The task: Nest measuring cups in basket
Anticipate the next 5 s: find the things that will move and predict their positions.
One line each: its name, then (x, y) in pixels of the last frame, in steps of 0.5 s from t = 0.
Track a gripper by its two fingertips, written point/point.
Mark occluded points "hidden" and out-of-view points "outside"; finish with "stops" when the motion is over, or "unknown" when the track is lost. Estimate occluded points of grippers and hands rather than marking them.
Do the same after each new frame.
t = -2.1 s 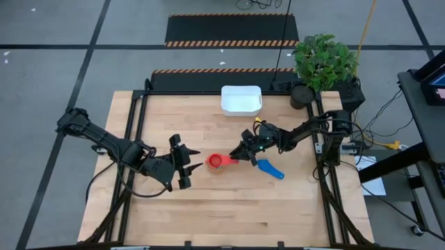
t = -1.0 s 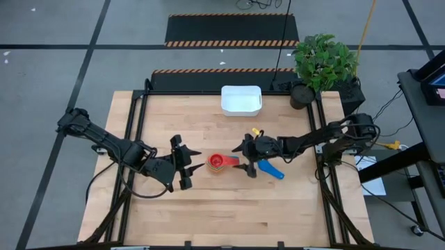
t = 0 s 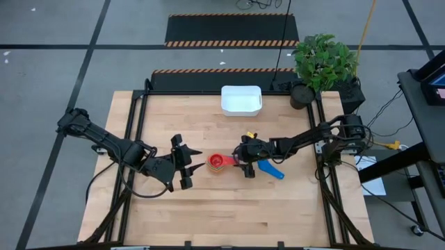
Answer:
blue measuring cup: (270, 169) (270, 169) (270, 169) (270, 169) (270, 169) (270, 169) (270, 169) (269, 168) (264, 169) (256, 172) (247, 182)
robot's left gripper: (203, 152)/(205, 163) (203, 152)/(205, 163) (203, 152)/(205, 163) (203, 153)/(205, 163) (218, 170)/(220, 180) (223, 182)/(224, 193) (222, 184)/(223, 195) (222, 184)/(223, 195) (222, 184)/(223, 195) (221, 185)/(222, 196) (218, 189)/(219, 200)
robot's right gripper: (233, 165)/(232, 154) (233, 162)/(233, 156) (233, 166)/(233, 156) (245, 162)/(246, 152) (269, 177)/(271, 167) (279, 186)/(278, 176) (284, 178)/(283, 169) (281, 174)/(279, 170) (280, 172)/(280, 171) (271, 176)/(271, 176) (265, 185)/(265, 185)

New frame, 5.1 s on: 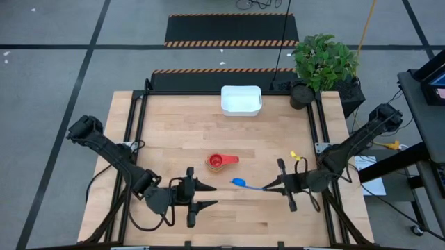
blue measuring cup: (245, 184) (235, 190) (227, 178) (220, 166) (219, 163) (220, 161) stops
robot's left gripper: (217, 190)/(218, 202) (213, 201)/(213, 213) (211, 205)/(210, 216) (211, 195)/(210, 205) (212, 185)/(212, 194) (214, 181)/(214, 190) (214, 181)/(214, 190) (214, 181)/(214, 190) (214, 181)/(214, 190) (215, 177)/(216, 186) (215, 177)/(216, 186)
robot's right gripper: (263, 189)/(263, 189) (253, 191)/(253, 191) (238, 184)/(238, 183) (235, 165)/(235, 165) (234, 160)/(234, 160) (234, 159)/(234, 159) (234, 156)/(234, 156) (233, 152)/(232, 149) (238, 159)/(238, 151) (236, 164)/(235, 148) (235, 168)/(234, 153)

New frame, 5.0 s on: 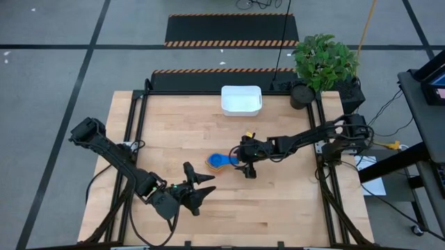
robot's left gripper: (215, 177)/(216, 186) (215, 177)/(216, 186) (215, 177)/(216, 186) (215, 177)/(216, 186) (217, 171)/(218, 181) (217, 170)/(219, 180) (217, 170)/(219, 180) (217, 171)/(219, 180) (216, 172)/(217, 181) (216, 172)/(218, 182) (211, 166)/(213, 176)

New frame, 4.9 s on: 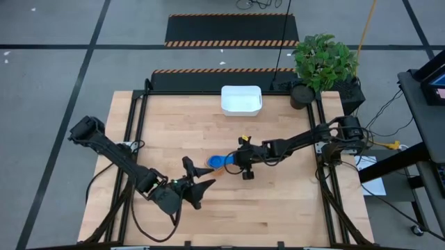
blue measuring cup: (221, 161) (225, 143) (209, 108) (201, 105) stops
yellow measuring cup: (220, 163) (224, 146) (243, 155) (248, 158) stops
orange measuring cup: (219, 167) (224, 151) (252, 151) (253, 148) stops
robot's left gripper: (214, 170)/(216, 179) (195, 142)/(198, 151) (192, 126)/(196, 135) (191, 123)/(196, 132) (200, 134)/(204, 143) (219, 153)/(221, 163) (231, 162)/(232, 173) (244, 151)/(245, 167) (245, 141)/(246, 155) (242, 134)/(242, 152) (245, 142)/(242, 158)
robot's right gripper: (233, 162)/(233, 158) (238, 143)/(238, 139) (249, 116)/(250, 115) (245, 123)/(245, 123) (248, 138)/(248, 138) (253, 155)/(253, 155) (257, 168)/(257, 168) (266, 167)/(266, 167) (271, 150)/(271, 150) stops

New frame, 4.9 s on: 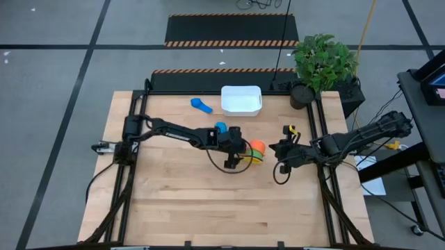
yellow measuring cup: (250, 158) (250, 158) (251, 158) (239, 135) (229, 133) (223, 144) (227, 150) (240, 153) (241, 158) (238, 164) (236, 170)
green measuring cup: (252, 153) (252, 153) (254, 154) (239, 131) (230, 128) (223, 138) (227, 144) (240, 147) hidden hidden hidden
orange measuring cup: (254, 147) (254, 147) (255, 148) (240, 127) (230, 123) (223, 132) (226, 138) (238, 141) (239, 149) (237, 159) (235, 169)
robot's left gripper: (244, 143)/(242, 158) (245, 143)/(243, 158) (245, 152)/(244, 158) (235, 136)/(235, 138) (218, 127)/(218, 128) (218, 149)/(218, 151) (227, 158)/(227, 160) (240, 160)/(241, 162) (243, 161)/(243, 162) (236, 156)/(238, 172) (208, 155)/(209, 169)
robot's right gripper: (270, 145)/(270, 145) (270, 151)/(270, 151) (269, 151)/(269, 151) (270, 151)/(270, 151) (258, 153)/(258, 153) (248, 155)/(248, 154) (235, 167)/(235, 161) (235, 169)/(235, 159) (235, 166)/(235, 164) (242, 163)/(242, 162) (241, 180)/(241, 179)

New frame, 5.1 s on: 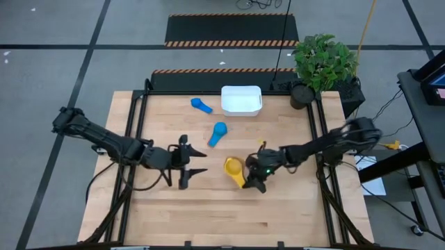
yellow measuring cup: (235, 171) (228, 187) (223, 197) (228, 186) (234, 174) (238, 165) (236, 162) (236, 162) (238, 163) (242, 165) (243, 166)
orange measuring cup: (234, 171) (227, 186) (222, 196) (228, 186) (233, 175) (237, 165) (236, 162) (236, 162) (238, 163) (242, 166) (243, 166)
robot's left gripper: (207, 157)/(207, 170) (202, 164)/(201, 175) (199, 171)/(198, 182) (199, 172)/(198, 183) (199, 172)/(198, 183) (200, 172)/(199, 183) (201, 168)/(201, 179) (211, 157)/(211, 161) (222, 164)/(222, 164) (231, 182)/(231, 183) (223, 177)/(223, 178)
robot's right gripper: (242, 187)/(242, 186) (241, 212)/(241, 212) (236, 207)/(236, 207) (235, 204)/(235, 204) (236, 192)/(237, 190) (242, 178)/(242, 175) (248, 161)/(250, 156) (248, 175)/(249, 169) (252, 179)/(253, 173) (250, 186)/(250, 179) (252, 184)/(254, 178)

